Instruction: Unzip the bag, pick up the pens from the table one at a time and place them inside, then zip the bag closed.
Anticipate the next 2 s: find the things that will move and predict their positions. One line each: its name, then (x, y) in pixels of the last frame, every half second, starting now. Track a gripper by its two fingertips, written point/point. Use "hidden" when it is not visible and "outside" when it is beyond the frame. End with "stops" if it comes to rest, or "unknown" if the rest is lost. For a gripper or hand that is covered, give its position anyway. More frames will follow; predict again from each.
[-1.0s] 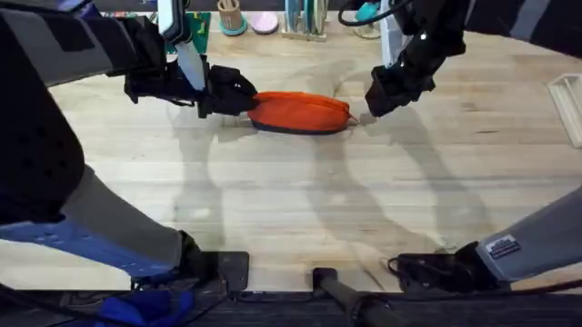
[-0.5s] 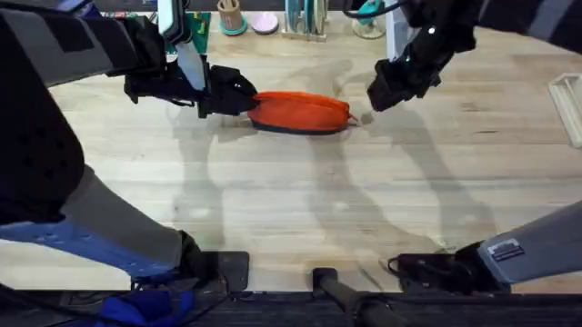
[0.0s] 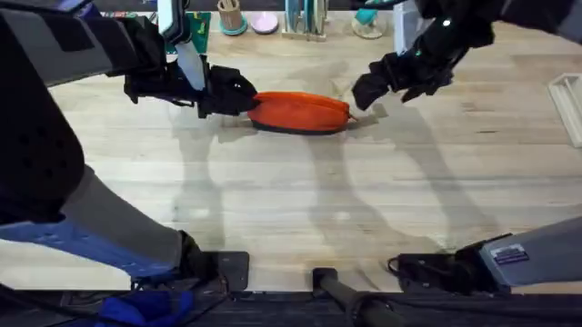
robot's left gripper: (259, 96)/(259, 96) (255, 84)/(260, 109) (254, 79)/(261, 114) (237, 73)/(250, 106) (206, 71)/(236, 97)
robot's right gripper: (366, 105)/(399, 99) (375, 100)/(419, 91) (387, 97)/(434, 87) (391, 93)/(439, 83) (387, 109)/(433, 101)

